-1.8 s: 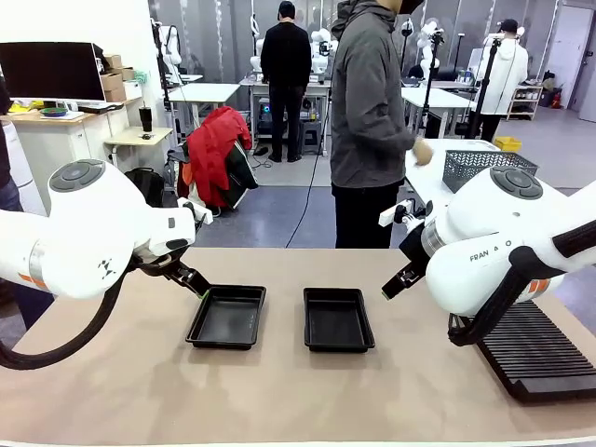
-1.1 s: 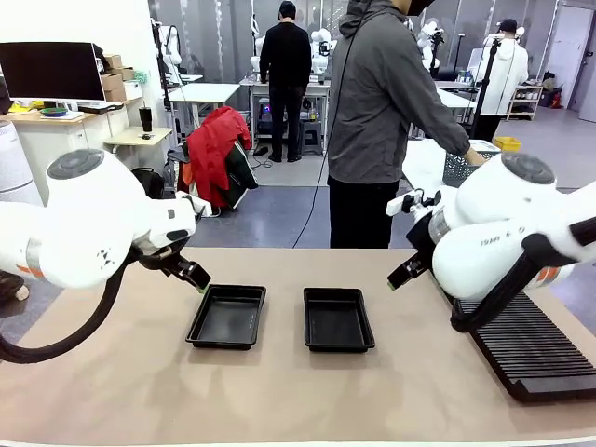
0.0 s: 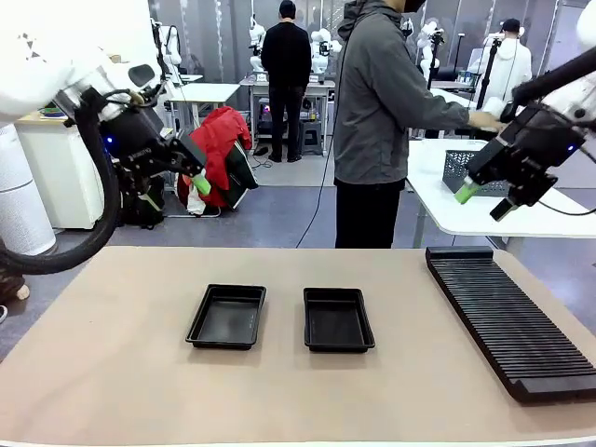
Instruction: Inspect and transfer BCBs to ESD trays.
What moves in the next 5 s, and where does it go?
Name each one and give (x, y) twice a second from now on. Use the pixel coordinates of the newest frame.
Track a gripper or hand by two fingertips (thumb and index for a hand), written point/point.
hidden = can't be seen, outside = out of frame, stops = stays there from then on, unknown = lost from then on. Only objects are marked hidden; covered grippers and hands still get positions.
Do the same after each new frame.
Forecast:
green circuit board: (494, 125) (469, 101) (472, 105) (480, 107) (483, 109) (481, 107) (476, 105) (471, 103) stops
hand on the left: (498, 122)/(504, 128) (472, 96)/(478, 105) (466, 103)/(471, 113) (438, 123)/(444, 133) (435, 128)/(439, 139) (443, 121)/(449, 130) (458, 110)/(463, 118) (473, 99)/(478, 106) stops
hand on the right: outside (462, 95)/(468, 94) (466, 100)/(476, 95) (473, 109)/(493, 91) (475, 111)/(495, 92) (472, 108)/(492, 92) (469, 103)/(482, 93) (465, 98)/(473, 93) (464, 98)/(470, 94) stops
robot's left gripper: (206, 191)/(164, 204) (179, 161)/(136, 184) (139, 140)/(94, 168) (125, 132)/(80, 160) (124, 128)/(78, 157) (126, 126)/(80, 155) (127, 114)/(82, 142) (113, 122)/(68, 151) (109, 134)/(65, 163) (109, 131)/(66, 160) (114, 129)/(71, 158)
robot's right gripper: (495, 216)/(462, 199) (533, 187)/(498, 161) (556, 178)/(521, 149) (569, 178)/(535, 147) (571, 179)/(537, 148) (571, 179)/(537, 148) (586, 170)/(552, 139) outside/(567, 132) outside/(575, 118) stops

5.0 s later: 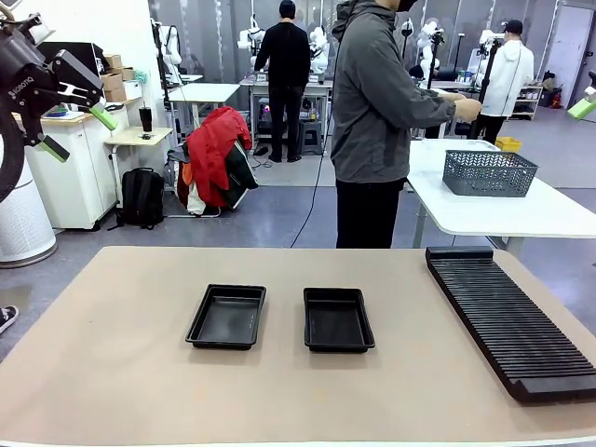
green circuit board: (471, 106) (475, 108) (476, 107) (476, 104) (476, 101) (476, 101) (476, 100) (470, 101) (448, 105) (425, 110) (393, 160)
hand on the left: (476, 102)/(481, 107) (476, 104)/(481, 112) (476, 105)/(481, 113) (476, 104)/(480, 111) (476, 104)/(479, 109) (474, 105)/(479, 109) (473, 106)/(478, 108) (468, 105)/(474, 109) (449, 109)/(454, 117) (429, 114)/(435, 125) (386, 142)/(385, 163)
hand on the right: (462, 101)/(468, 98) (463, 104)/(469, 101) outside outside outside outside outside outside outside (428, 108)/(438, 113) (395, 148)/(399, 155)
robot's right gripper: outside/(573, 119) outside/(573, 119) outside/(573, 119) outside/(573, 118) outside/(575, 112) outside/(584, 106) stops

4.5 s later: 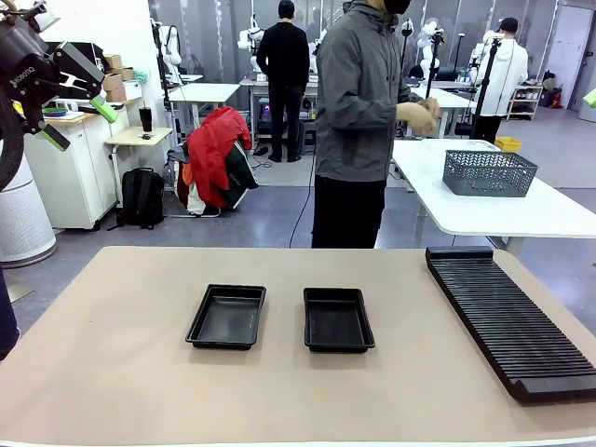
green circuit board: (425, 110) (393, 160) (426, 179) (496, 245) (508, 292) (508, 302) stops
hand on the left: (429, 114)/(435, 125) (386, 142)/(385, 163) (328, 207)/(323, 219) (289, 230)/(284, 235) (283, 227)/(280, 231) (281, 228)/(277, 232) (276, 232)/(272, 237) (273, 240)/(268, 245) (291, 240)/(285, 245) (368, 212)/(364, 219) (440, 157)/(441, 165)
hand on the right: (428, 108)/(438, 113) (395, 148)/(399, 155) (432, 170)/(441, 172) (496, 229)/(506, 236) (508, 278)/(516, 285) (507, 281)/(518, 288) (466, 251)/(478, 259) (400, 220)/(404, 227) (391, 211)/(394, 217) (386, 195)/(388, 200) outside
robot's right gripper: outside/(589, 105) outside/(589, 105) outside/(589, 105) outside/(589, 105) outside/(589, 105) outside/(589, 105) outside/(589, 105) outside/(589, 105) outside/(589, 106) outside/(589, 141) (586, 181)/(582, 198)

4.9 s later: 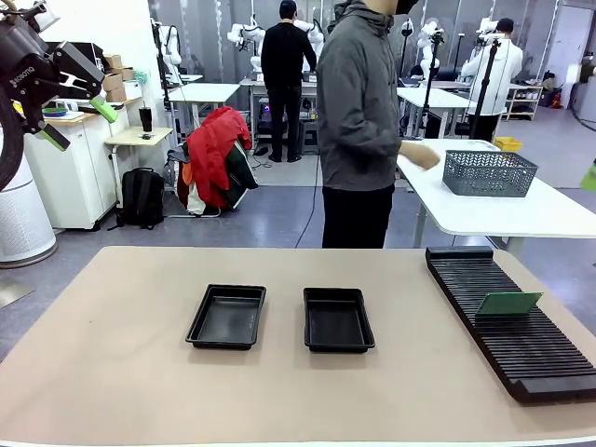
hand on the left: (436, 156)/(436, 165) (457, 159)/(460, 166) (478, 162)/(484, 167) (501, 155)/(508, 156) (486, 103)/(491, 110) (474, 93)/(481, 104) (465, 107)/(479, 98) (455, 116)/(458, 125) (464, 114)/(467, 122) (472, 112)/(477, 118) (475, 111)/(480, 116)
hand on the right: outside outside outside outside (464, 90)/(470, 88) (464, 95)/(472, 91) (470, 100)/(488, 91) (471, 113)/(491, 98) (468, 111)/(483, 102) (466, 109)/(475, 105) (465, 108)/(473, 105)
robot's right gripper: (594, 175)/(585, 188) (562, 209)/(577, 235) (541, 237)/(564, 266) (524, 258)/(548, 288) (513, 274)/(537, 304) (505, 286)/(529, 315) (500, 288)/(522, 318) (500, 289)/(521, 320) (499, 289)/(520, 320) (499, 291)/(518, 319) (501, 294)/(515, 316)

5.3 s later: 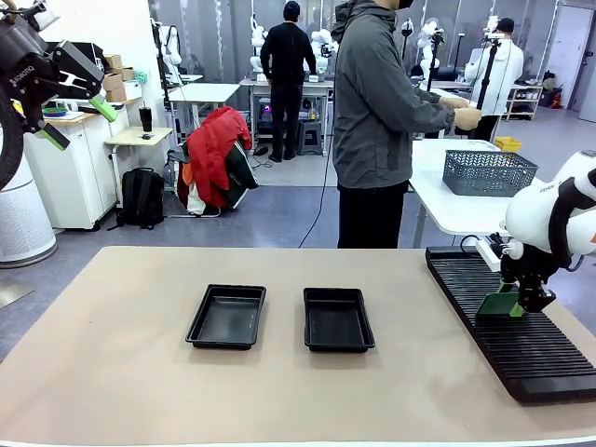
green circuit board: (508, 304) (508, 304) (508, 303) (508, 303) (533, 265) (563, 219) (580, 170) (580, 148) (579, 144) (579, 144) (576, 177)
green circuit board: (473, 111) (477, 110) (476, 111) (476, 112) (475, 109) (474, 106) (471, 102) (442, 113) (431, 149) (439, 182) (499, 237)
hand on the left: (476, 111)/(481, 115) (477, 110)/(482, 114) (478, 109)/(482, 115) (478, 109)/(482, 117) (477, 109)/(480, 115) (474, 109)/(477, 113) (470, 100)/(475, 108) (442, 107)/(448, 122) (392, 152)/(394, 164) (345, 195)/(344, 204) (331, 200)/(328, 210)
hand on the right: (465, 107)/(472, 104) (464, 106)/(471, 104) outside outside outside outside outside (437, 108)/(445, 110) (432, 140)/(439, 145) (440, 169)/(447, 177) (497, 221)/(508, 228)
robot's right gripper: (502, 296)/(513, 313) (507, 301)/(514, 311) (509, 304)/(511, 307) (510, 303)/(510, 304) (528, 279)/(528, 280) (564, 222)/(565, 222) (585, 166)/(586, 167) (586, 144)/(586, 144) (585, 145)/(585, 145) (585, 145)/(586, 145) (590, 174)/(590, 174)

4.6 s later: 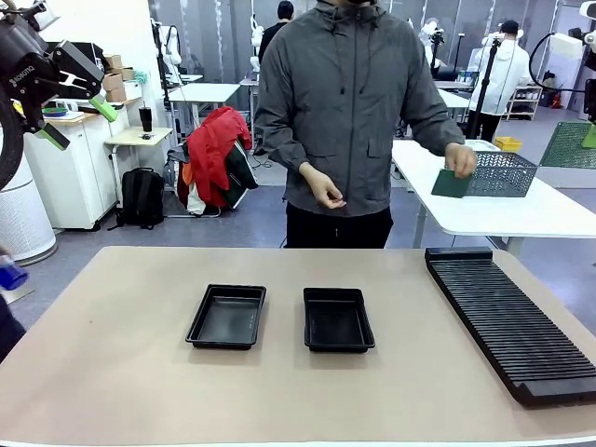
green circuit board: (579, 144) (575, 185) (592, 216) (592, 221) (593, 223) (594, 223) (566, 222) (509, 221) (410, 221) (323, 246) (262, 269)
green circuit board: (452, 183) (510, 250) (521, 313) (524, 318) stops
hand on the left: (342, 197)/(342, 206) (329, 201)/(324, 210) (321, 201)/(315, 210) (317, 199)/(311, 210) (304, 210)/(297, 221) (283, 232)/(277, 239) (306, 238)/(301, 246) (360, 223)/(355, 234) (404, 182)/(401, 192) outside (486, 165)/(493, 169)
hand on the right: (451, 170)/(459, 177) (508, 234)/(520, 241) (519, 297)/(529, 304) (517, 301)/(536, 310) (491, 264)/(506, 273) (433, 222)/(440, 229) (396, 202)/(400, 207) (383, 189)/(386, 194) outside outside outside
robot's right gripper: (586, 146)/(586, 146) (590, 185)/(590, 185) outside outside outside outside outside (510, 218)/(510, 218) (406, 218)/(405, 218) (314, 245)/(313, 245) (250, 273)/(249, 272)

